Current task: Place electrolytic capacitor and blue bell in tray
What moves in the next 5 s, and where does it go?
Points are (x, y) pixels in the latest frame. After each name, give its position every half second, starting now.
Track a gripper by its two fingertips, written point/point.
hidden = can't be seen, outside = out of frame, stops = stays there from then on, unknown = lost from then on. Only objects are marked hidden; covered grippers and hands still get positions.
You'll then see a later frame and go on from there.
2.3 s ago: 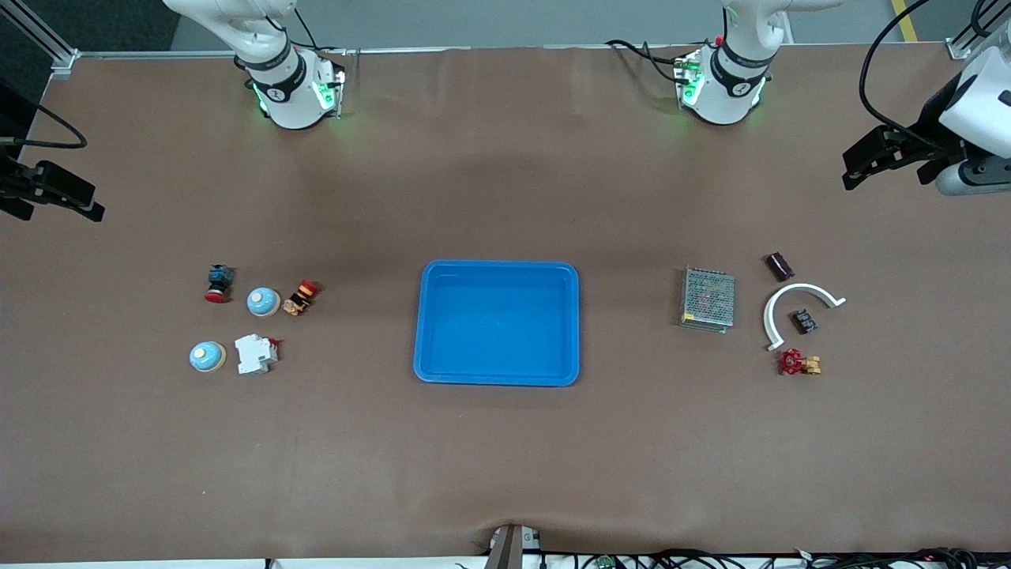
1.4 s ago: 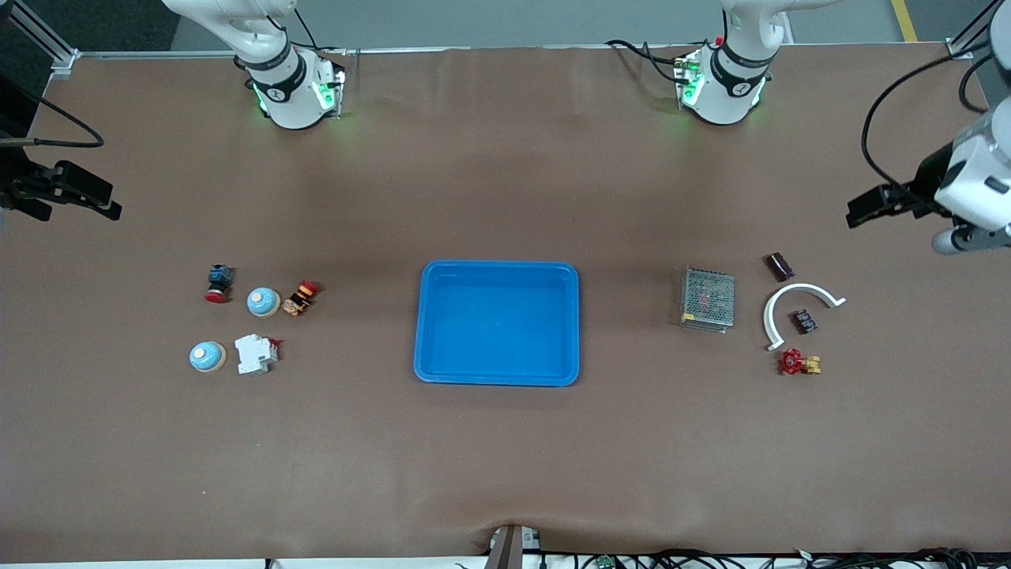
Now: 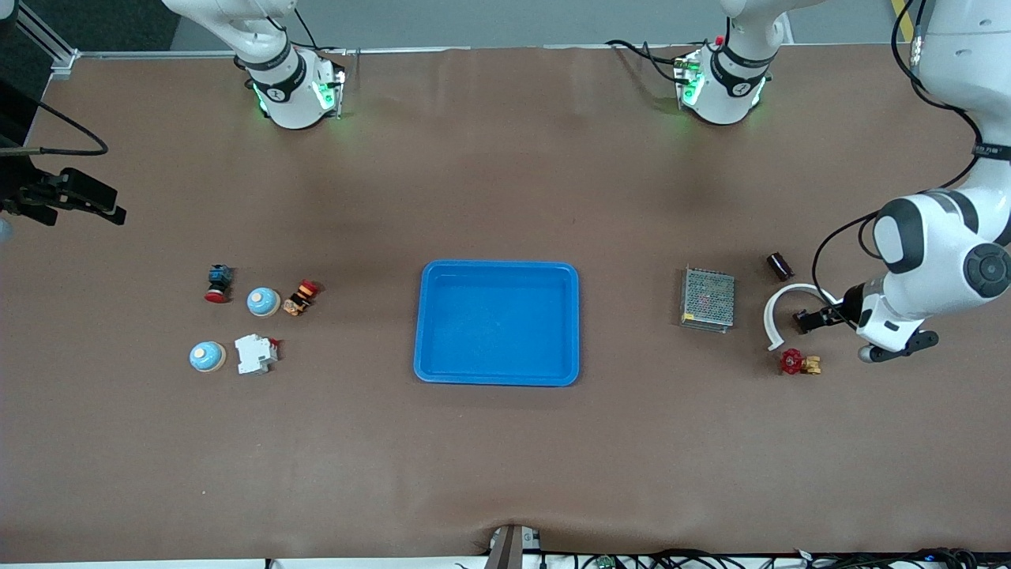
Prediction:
black capacitor with grey stripe: (804, 321) (804, 321) (804, 322) (782, 326) (733, 330) (685, 335) (606, 333) (556, 326) (538, 319) (541, 311) (543, 307)
robot's left gripper: (804, 324)/(841, 313) (794, 330)/(822, 321) (795, 327)/(812, 321) (799, 333)/(813, 329) (752, 342)/(766, 336) (683, 338)/(698, 331) (607, 331)/(620, 321) (560, 323)/(571, 312) (540, 313)/(550, 302) (533, 323)/(553, 297) (589, 335)/(621, 301)
robot's right gripper: (59, 220)/(122, 219) (55, 222)/(118, 221) (40, 232)/(104, 232) (43, 240)/(106, 241) (46, 242)/(109, 243) (87, 285)/(145, 285) (133, 311)/(185, 311) (166, 313)/(214, 309) (186, 308)/(231, 304) (200, 304)/(244, 299) (211, 304)/(253, 298)

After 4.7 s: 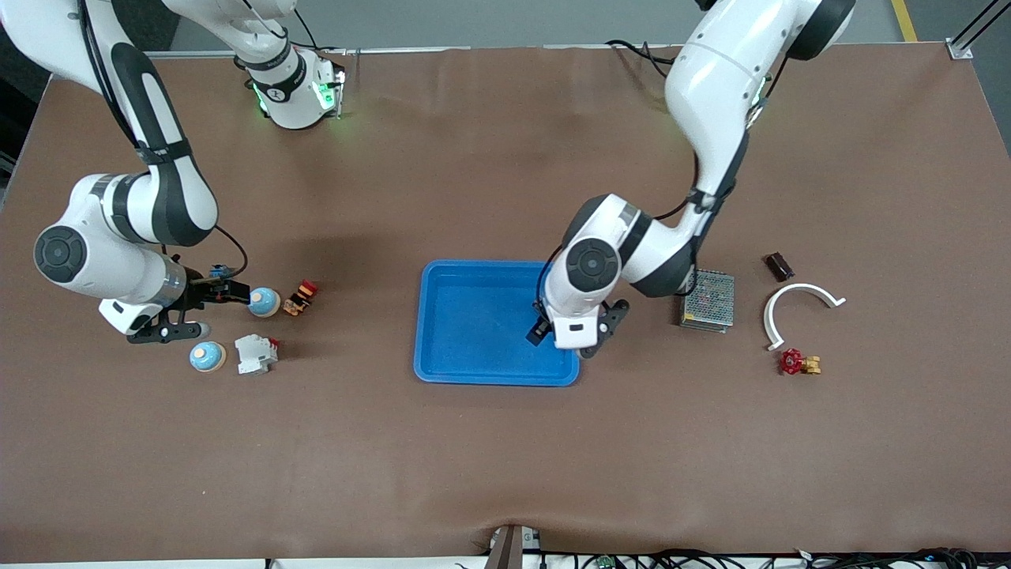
dark brown capacitor: (779, 266) hidden hidden hidden hidden (778, 267) (777, 272) (775, 278) (762, 288) (698, 312) (623, 337)
blue bell: (264, 300) (264, 300) (264, 300) (264, 300) (264, 300) (263, 300) (262, 301) (260, 301) (255, 303) (249, 305) (310, 295)
robot's left gripper: (537, 333)/(564, 300) (625, 329)/(662, 297) (709, 312)/(752, 288) (773, 292)/(819, 272) (782, 279)/(823, 264) (771, 276)/(806, 262) (772, 275)/(799, 263) (774, 277)/(786, 272) (764, 296)/(776, 290) (696, 324)/(707, 315) (617, 343)/(627, 333)
robot's right gripper: (203, 304)/(246, 299) (215, 305)/(256, 298) (224, 308)/(264, 300) (230, 306)/(269, 298) (237, 308)/(275, 299) (240, 307)/(278, 298) (242, 307)/(280, 298) (247, 306)/(276, 298) (243, 309)/(269, 301) (222, 309)/(253, 302) (298, 290)/(333, 288)

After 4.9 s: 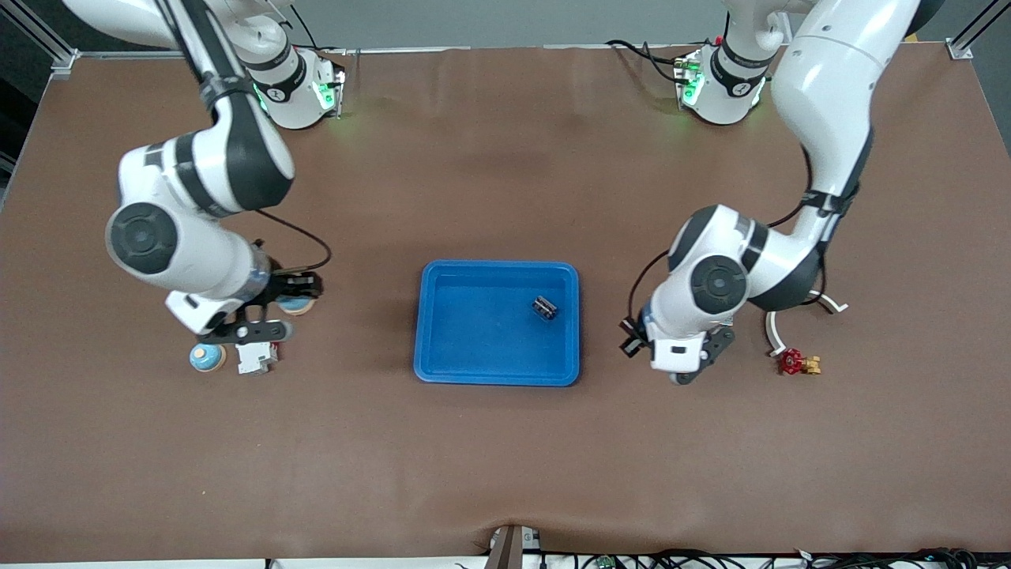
dark brown capacitor: (633, 335) (584, 344) (554, 348) stops
blue bell: (294, 297) (373, 288) (412, 291) (426, 296) (440, 298) (450, 301) stops
robot's left gripper: (633, 342)/(644, 332) (577, 349)/(585, 338) (548, 357)/(555, 345) (545, 354)/(552, 341) (540, 360)/(562, 326) (587, 365)/(618, 332) (664, 361)/(703, 329) (734, 345)/(779, 315) (804, 310)/(860, 288) (834, 282)/(895, 262) (855, 240)/(922, 221)
robot's right gripper: (279, 295)/(313, 292) (363, 279)/(398, 278) (397, 290)/(430, 289) (418, 297)/(449, 296) (437, 296)/(467, 295) (435, 301)/(464, 300) (436, 308)/(464, 308) (432, 311)/(460, 311) (435, 311)/(463, 310) (437, 304)/(477, 302) (377, 282)/(425, 274)

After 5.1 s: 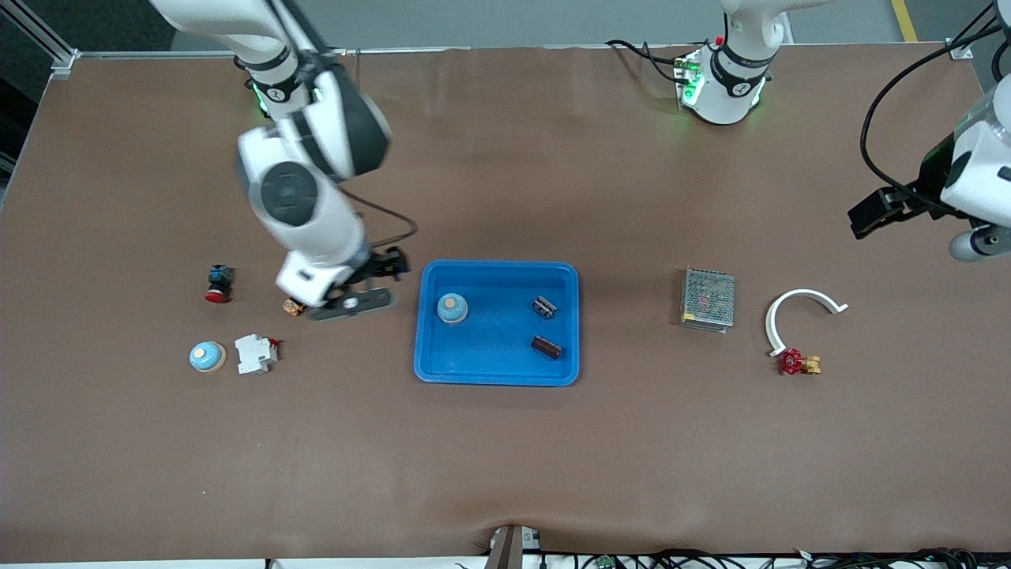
robot's left gripper: (859, 232)/(928, 214) (865, 204)/(937, 197) (854, 179)/(924, 174) (847, 170)/(916, 166) (849, 171)/(918, 170) (848, 176)/(917, 175) (847, 178)/(917, 177) (862, 178)/(933, 176) (875, 177)/(947, 174) stops
robot's right gripper: (342, 288)/(391, 277) (212, 321)/(258, 298) (155, 346)/(198, 316) (178, 363)/(214, 334) (187, 374)/(220, 342) (178, 374)/(208, 340) (186, 373)/(216, 340) (191, 371)/(220, 339) (187, 370)/(217, 338) (189, 370)/(218, 339) (195, 367)/(216, 344)

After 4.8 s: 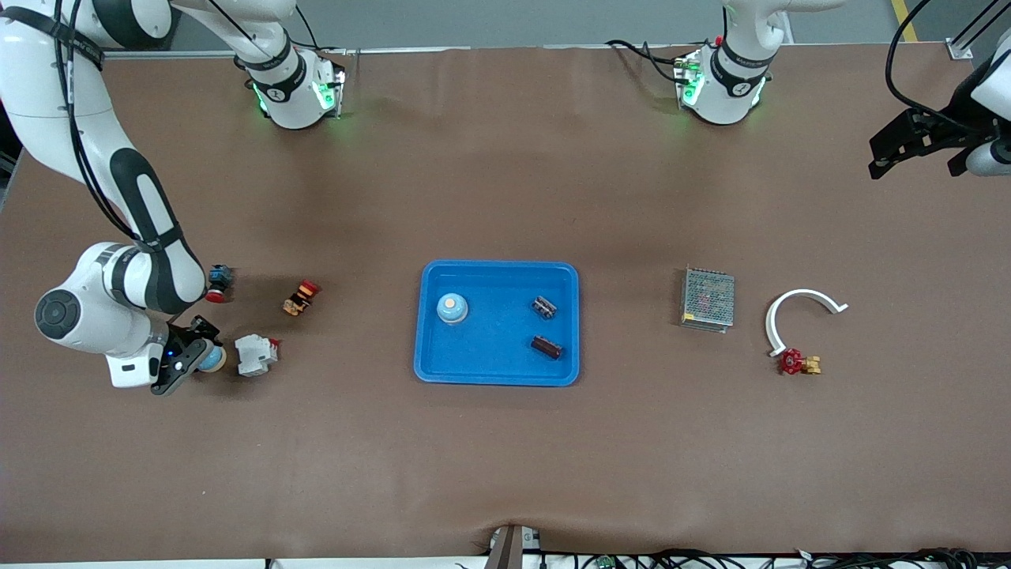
blue bell: (207, 356) (203, 358) (210, 357) (282, 345) (368, 330) (421, 340) (452, 344) (468, 341) stops
robot's left gripper: (874, 174)/(947, 171) (873, 174)/(945, 171) (870, 176)/(941, 173) (864, 178)/(935, 175) (861, 181)/(930, 179) stops
robot's right gripper: (195, 367)/(216, 344) (195, 364)/(217, 343) (189, 361)/(218, 343) (270, 339)/(305, 333) (358, 321)/(392, 324) (416, 332)/(447, 337) (440, 338)/(470, 342) (457, 334)/(485, 337) (456, 335)/(485, 338) (452, 340)/(480, 343) (448, 344)/(490, 348)

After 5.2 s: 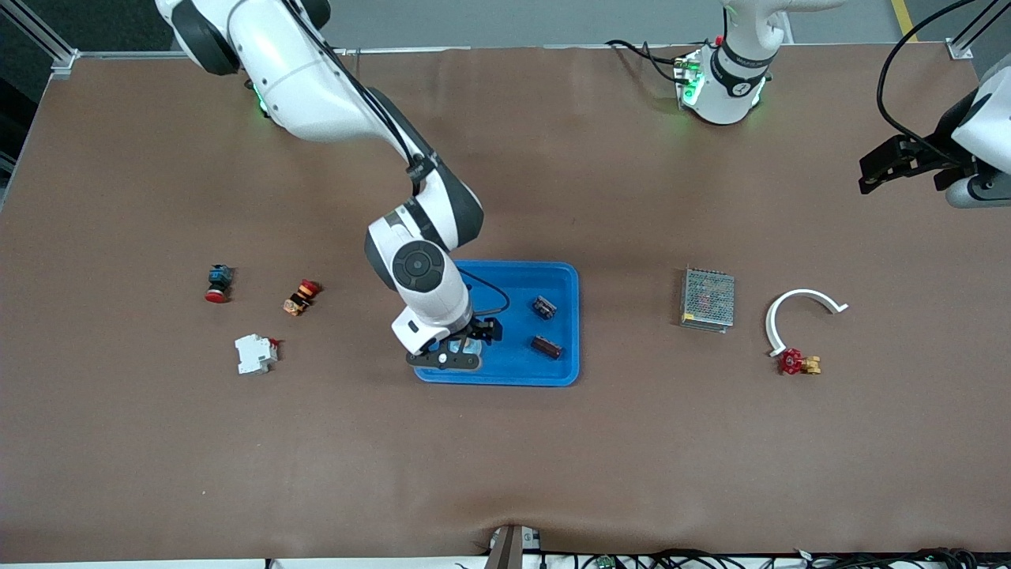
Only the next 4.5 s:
robot's left gripper: (864, 188)/(933, 185) (866, 188)/(935, 184) (882, 178)/(951, 173) (866, 174)/(934, 171) (849, 174)/(917, 171) (849, 174)/(917, 171) (849, 175)/(917, 172) (853, 175)/(920, 171) stops
robot's right gripper: (445, 338)/(488, 340) (408, 271)/(459, 271) (370, 215)/(426, 214) (290, 178)/(350, 172) (199, 177)/(259, 173) (115, 199)/(174, 202) (84, 223)/(143, 226) (67, 226)/(126, 228) (63, 225)/(122, 228) (47, 220)/(106, 223)

